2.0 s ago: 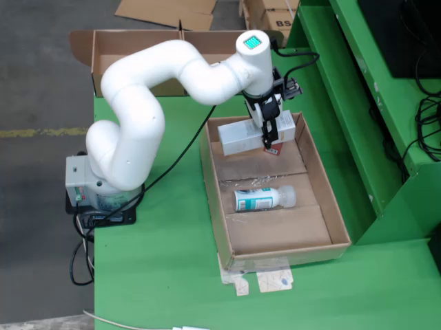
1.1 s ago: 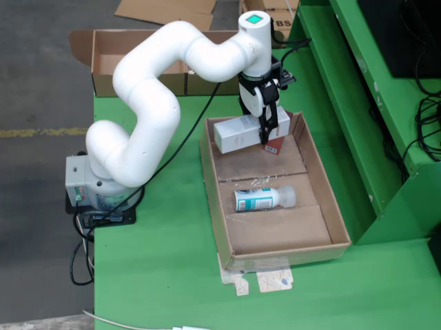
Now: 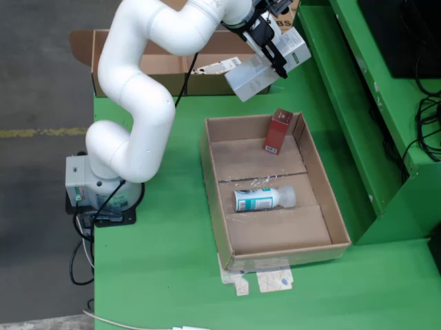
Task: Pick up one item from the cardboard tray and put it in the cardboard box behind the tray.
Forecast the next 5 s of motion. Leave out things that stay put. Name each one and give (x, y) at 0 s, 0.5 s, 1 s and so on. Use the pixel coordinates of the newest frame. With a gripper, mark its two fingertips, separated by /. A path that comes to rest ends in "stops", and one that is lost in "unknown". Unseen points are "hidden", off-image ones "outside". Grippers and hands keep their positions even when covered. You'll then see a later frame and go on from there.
long white carton: (268, 65) (270, 46) (252, 32) (239, 29) (226, 27) (214, 25) (196, 23) (178, 21) (167, 17) (156, 12) (151, 3)
black two-finger gripper: (285, 76)/(271, 58) (288, 57)/(274, 39) (270, 37)/(252, 23) (257, 33)/(238, 20) (243, 29)/(224, 17) (229, 25)/(209, 14) (214, 24)/(192, 14) (194, 22)/(171, 14) (184, 14)/(158, 13) (171, 10)/(145, 16) outside

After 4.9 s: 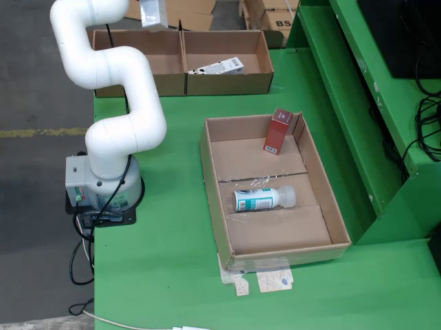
long white carton: (151, 1) (153, 11) (154, 22) (156, 33) (158, 32) (160, 31) (162, 30) (162, 30) (162, 30) (162, 30) (166, 40)
black two-finger gripper: outside outside outside (170, 34)/(145, 30) (171, 30)/(146, 30) (172, 26)/(148, 29) (174, 21)/(150, 28) (174, 21)/(150, 28) (174, 21)/(150, 28) (174, 21)/(150, 28) (180, 13)/(146, 24)

